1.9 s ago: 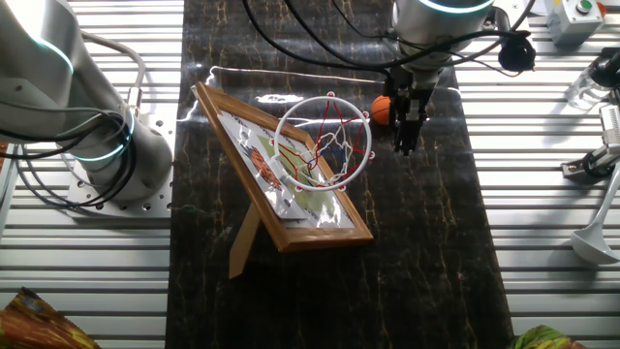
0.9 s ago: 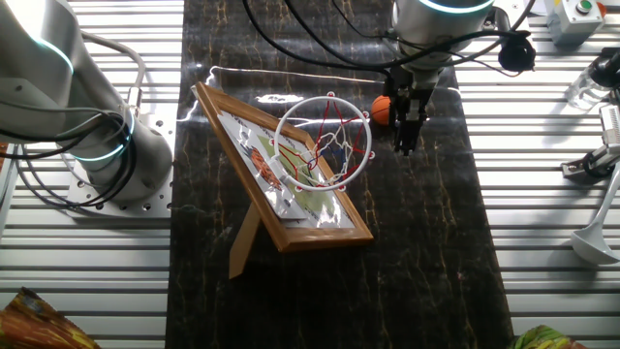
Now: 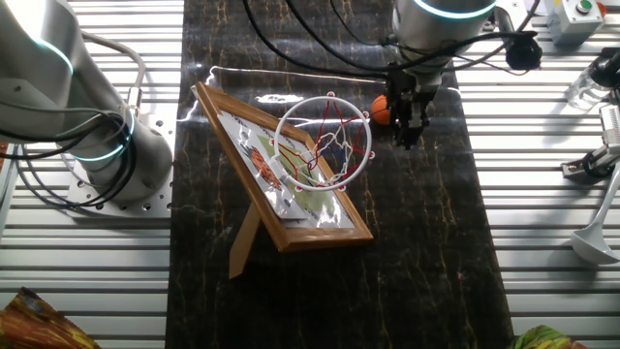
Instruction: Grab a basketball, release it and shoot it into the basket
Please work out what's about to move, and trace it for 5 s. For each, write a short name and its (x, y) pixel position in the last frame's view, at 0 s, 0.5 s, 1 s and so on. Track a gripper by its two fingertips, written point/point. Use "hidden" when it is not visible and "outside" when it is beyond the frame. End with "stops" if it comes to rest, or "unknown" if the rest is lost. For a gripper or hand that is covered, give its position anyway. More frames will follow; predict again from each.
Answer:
gripper: (391, 116)/(399, 139) (394, 126)/(395, 128) (395, 127)/(395, 127) (395, 125)/(395, 125) (405, 114)/(405, 114) (400, 119)/(400, 119) (401, 119)/(401, 119) (401, 120)/(401, 120) (400, 119)/(402, 121) (394, 107)/(403, 117) (377, 91)/(393, 110)

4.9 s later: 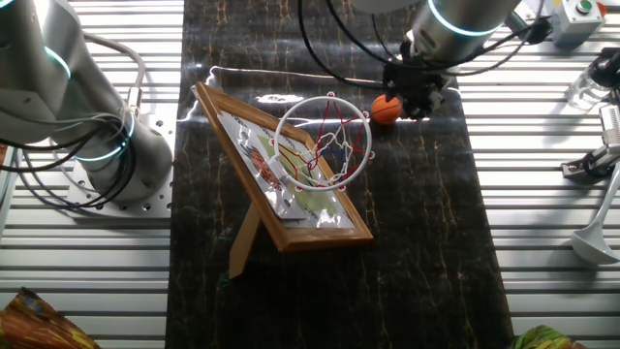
small orange basketball: (386, 110) (386, 110) (386, 110) (385, 109) (384, 109) (384, 109) (385, 110) (388, 95) (389, 89) (389, 83) (382, 71)
gripper: (389, 101)/(400, 114) (374, 87)/(394, 111) (372, 87)/(396, 115) (375, 91)/(399, 119) (378, 96)/(399, 120) (379, 100)/(397, 119) (382, 101)/(396, 116) (386, 88)/(401, 104) (387, 78)/(404, 96) (387, 72)/(405, 92) (371, 59)/(390, 80)

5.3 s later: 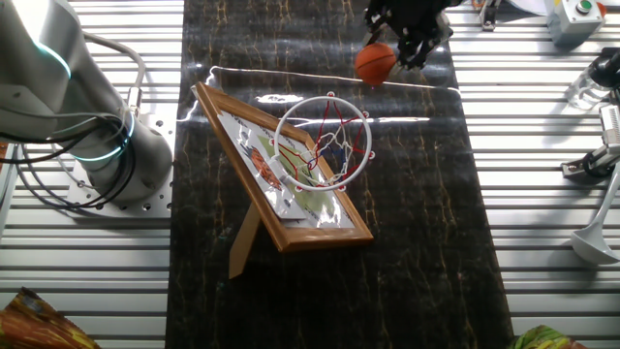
small orange basketball: (376, 64) (384, 61) (382, 61) (379, 72) (359, 88) (336, 105) (334, 120) (338, 129) stops
gripper: (369, 51)/(389, 72) (378, 47)/(397, 69) (378, 48)/(395, 70) (376, 55)/(394, 78) (353, 71)/(373, 97) (326, 91)/(346, 115) (331, 105)/(351, 129) (332, 116)/(352, 140) stops

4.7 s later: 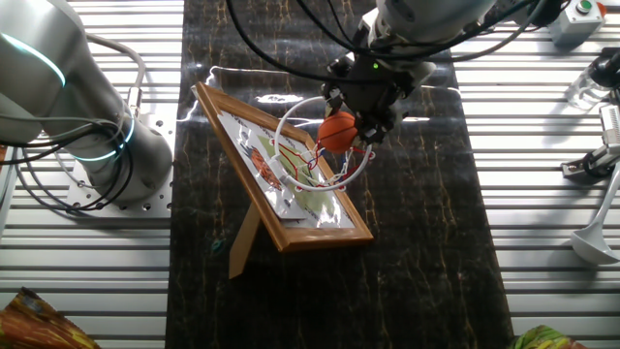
small orange basketball: (338, 132) (337, 132) (415, 134) (486, 114) (558, 94) (552, 134) hidden hidden hidden hidden hidden
gripper: (333, 118)/(352, 139) (331, 118)/(351, 139) (327, 111)/(353, 140) (331, 86)/(354, 117) (330, 84)/(353, 115) (332, 83)/(354, 115) (331, 84)/(354, 115) (340, 73)/(354, 92) (365, 19)/(367, 21) outside outside

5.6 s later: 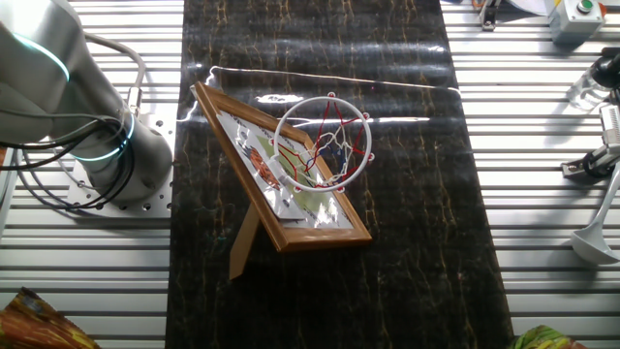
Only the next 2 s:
gripper: outside outside outside (333, 35)/(333, 35) (327, 42)/(327, 42)

